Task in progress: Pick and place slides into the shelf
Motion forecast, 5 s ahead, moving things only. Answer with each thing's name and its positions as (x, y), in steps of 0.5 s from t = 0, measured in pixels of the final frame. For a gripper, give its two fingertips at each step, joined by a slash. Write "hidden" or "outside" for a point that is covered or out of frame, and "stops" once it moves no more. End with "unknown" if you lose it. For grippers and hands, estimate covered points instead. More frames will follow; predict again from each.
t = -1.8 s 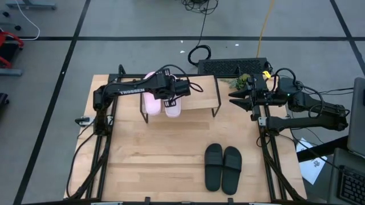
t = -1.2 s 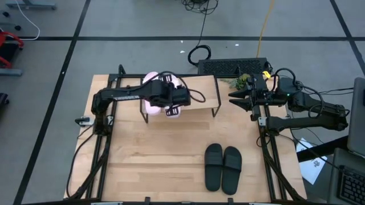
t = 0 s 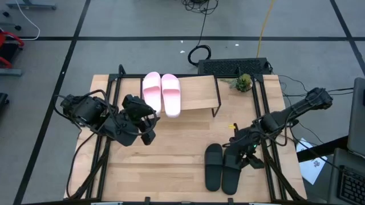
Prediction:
robot's left gripper: (156, 112)/(160, 118) (156, 113)/(160, 119) (157, 121)/(160, 127) (157, 122)/(160, 129) (156, 125)/(159, 132) (153, 134)/(156, 141) (150, 141)/(152, 148) stops
robot's right gripper: (240, 170)/(237, 166) (238, 161)/(235, 157) (229, 157)/(227, 153) (227, 172)/(225, 168) (216, 170)/(214, 167) (216, 180)/(215, 177) (220, 186)/(220, 185) (219, 189)/(219, 188) (218, 190)/(217, 186) (220, 191)/(218, 182) (217, 181)/(216, 172)

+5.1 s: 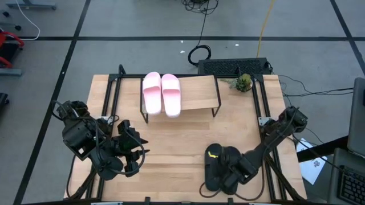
black slide sandal: (213, 167) (213, 167) (213, 165) (213, 162) (213, 157) (212, 155) (211, 152) stops
black slide sandal: (232, 170) (232, 170) (232, 170) (232, 170) (231, 170) (229, 170) (225, 169) stops
robot's right gripper: (218, 173)/(218, 164) (218, 171)/(218, 162) (217, 164)/(217, 156) (215, 157)/(216, 149) (214, 150)/(216, 143) (216, 147)/(218, 140) (213, 142)/(216, 135) (210, 145)/(211, 138) (209, 144)/(210, 137) (209, 143)/(210, 136) (209, 137)/(209, 136)

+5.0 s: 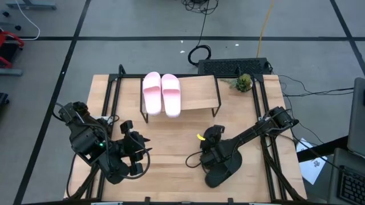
black slide sandal: (209, 150) (202, 130) (195, 111) (190, 95) (190, 92) (191, 90) (190, 91) (190, 94) (189, 95) stops
robot's left gripper: (150, 141)/(152, 148) (150, 141)/(152, 148) (149, 137)/(152, 144) (147, 130)/(149, 136) stops
robot's right gripper: (209, 137)/(209, 136) (202, 143)/(202, 143) (192, 100)/(192, 100) (184, 81)/(184, 81) (189, 75)/(189, 75) (188, 79)/(188, 79) (187, 79)/(187, 79) (187, 81)/(187, 81) (187, 84)/(187, 84) (186, 84)/(186, 84) (183, 86)/(183, 82)

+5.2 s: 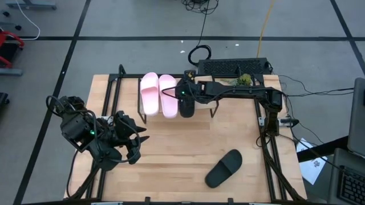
robot's right gripper: (183, 86)/(183, 82) (183, 88)/(183, 83) (183, 90)/(183, 85) (183, 91)/(183, 85) (185, 92)/(185, 87) (184, 97)/(184, 92) (201, 122)/(201, 115) (228, 162)/(228, 155) (222, 177)/(225, 171) (223, 175)/(226, 169) (226, 170)/(230, 166)

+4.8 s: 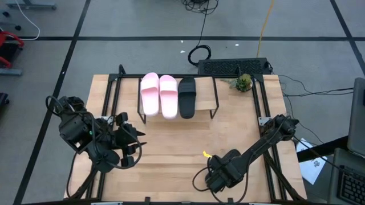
black slide sandal: (224, 169) (224, 169) (224, 167) (226, 164) (227, 157) (226, 147) (225, 137) (223, 115) (215, 86) (206, 82) (204, 84)
robot's left gripper: (146, 135)/(147, 143) (146, 135)/(147, 143) (146, 135)/(147, 143) (146, 134)/(147, 142) (146, 134)/(147, 142) (146, 134)/(147, 142) (146, 133)/(148, 141) (149, 124)/(152, 131) (151, 118)/(154, 124) (152, 108)/(157, 113) (153, 102)/(157, 108)
robot's right gripper: (225, 172)/(228, 167) (228, 167)/(231, 163) (228, 164)/(232, 160) (232, 159)/(235, 156) (237, 151)/(238, 151) (238, 149)/(238, 149) (236, 135)/(236, 135) (228, 101)/(228, 101) (218, 70)/(218, 70) (206, 71)/(206, 71) (205, 74)/(205, 74)

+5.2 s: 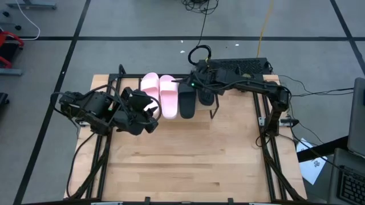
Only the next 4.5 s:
black slide sandal: (205, 84) (205, 88) (206, 89) (207, 91) (208, 92) (208, 95) stops
robot's left gripper: (153, 101)/(158, 107) (153, 101)/(158, 107) (153, 101)/(158, 107) (153, 102)/(158, 108) (153, 102)/(157, 108) (153, 103)/(157, 108) (153, 103)/(157, 108) (153, 103)/(158, 108) (153, 102)/(158, 108) (152, 117)/(155, 124)
robot's right gripper: (207, 75)/(207, 75) (207, 79)/(207, 79) (209, 80)/(209, 80) (207, 82)/(207, 82) (211, 87)/(211, 87) (207, 91)/(207, 88) (206, 94)/(207, 88) (208, 93)/(208, 87) (208, 95)/(208, 89) (224, 100)/(227, 92)

